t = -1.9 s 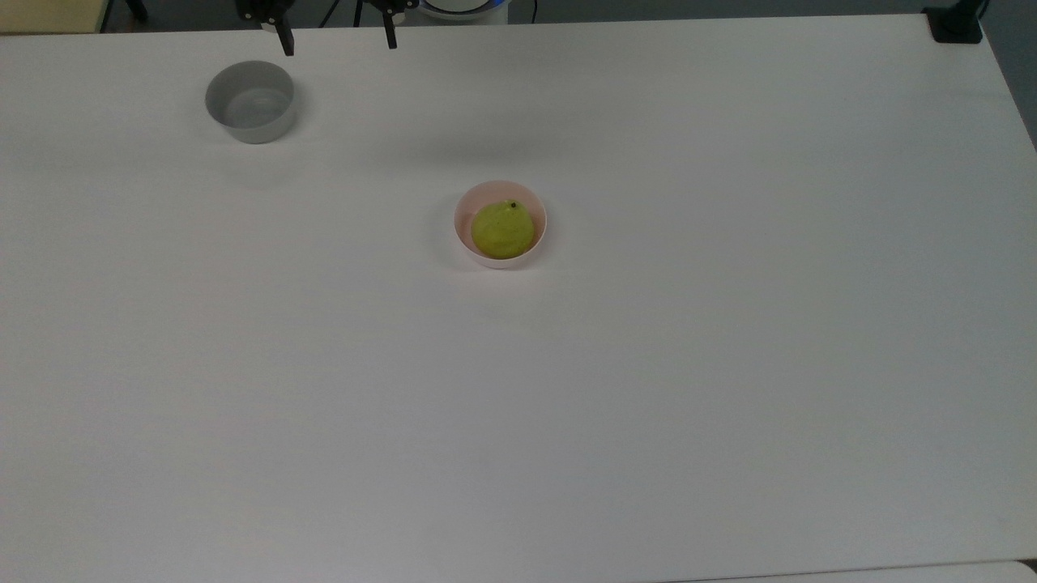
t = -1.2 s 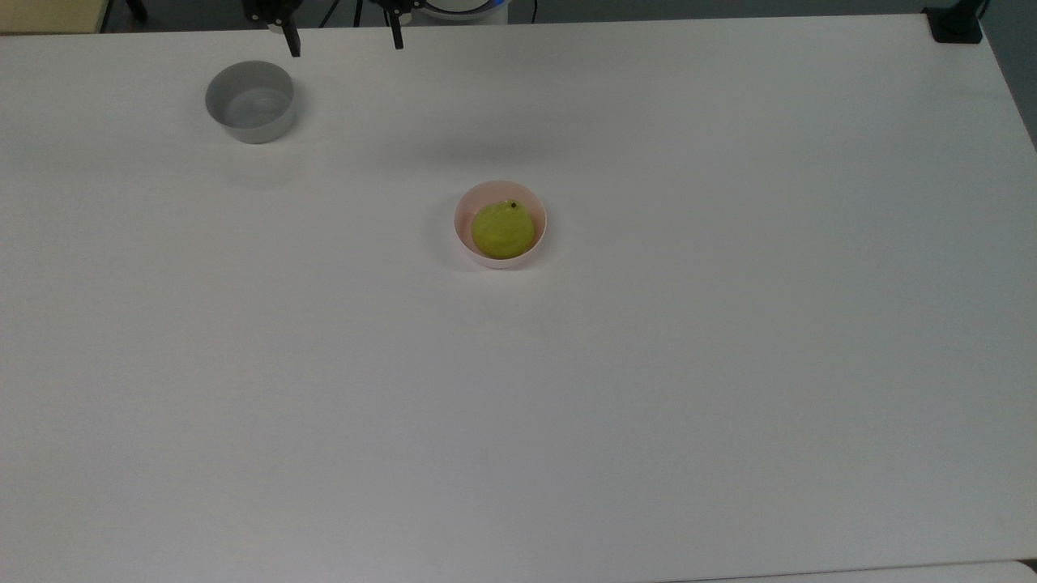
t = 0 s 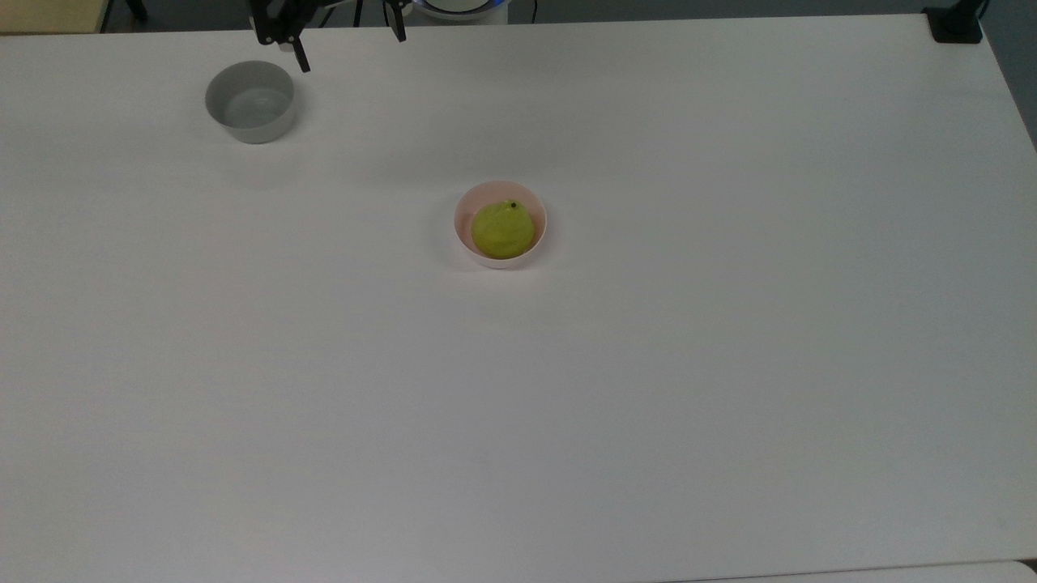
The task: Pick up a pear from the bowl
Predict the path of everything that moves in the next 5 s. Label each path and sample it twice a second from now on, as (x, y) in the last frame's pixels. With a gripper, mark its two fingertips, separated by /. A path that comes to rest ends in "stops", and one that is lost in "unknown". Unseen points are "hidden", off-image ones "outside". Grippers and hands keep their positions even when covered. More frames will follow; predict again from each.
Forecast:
green pear: (502, 230) (502, 230) (502, 230) (502, 230) (502, 230) (502, 230) (502, 230) (502, 229) (497, 203) (470, 146) (422, 98)
gripper: (308, 72)/(398, 50) (355, 89)/(441, 63) (435, 126)/(518, 115) (484, 187)/(558, 181) (478, 216)/(548, 211) (477, 237)/(548, 232) (485, 248)/(540, 243) (487, 249)/(538, 245) (479, 221)/(534, 217) (439, 149)/(502, 148) (390, 99)/(456, 97)

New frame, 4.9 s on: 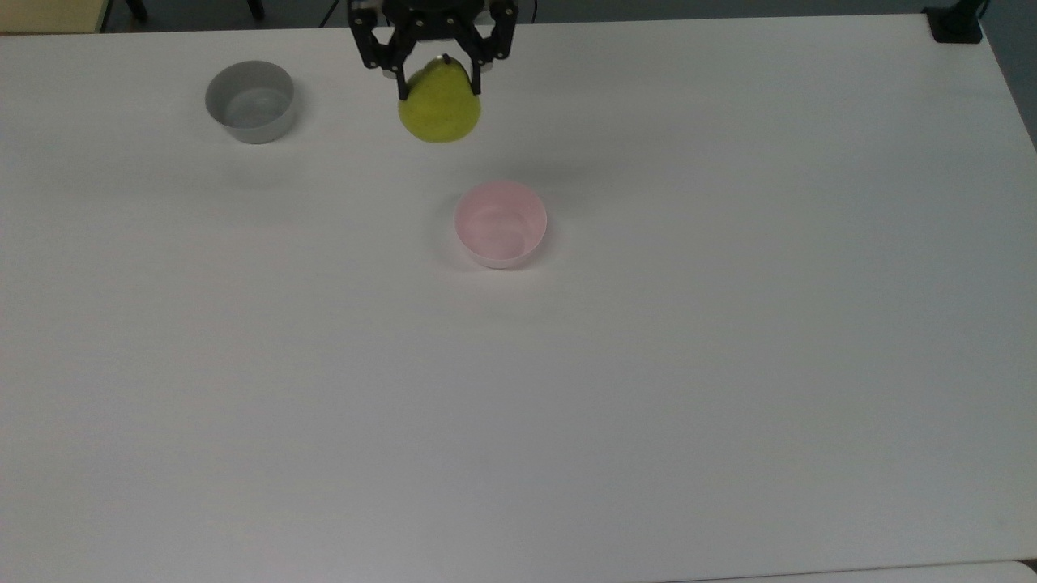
green pear: (439, 100) (345, 89) (292, 167) (259, 239) (248, 283) (249, 291) stops
gripper: (404, 104)/(470, 103) (309, 93)/(375, 85) (246, 148)/(310, 143) (228, 235)/(286, 233) (218, 278)/(273, 277) (221, 285)/(274, 285) (198, 279)/(271, 279) (182, 219)/(264, 221) (222, 66)/(312, 64) (292, 11)/(385, 13) (309, 40)/(402, 39)

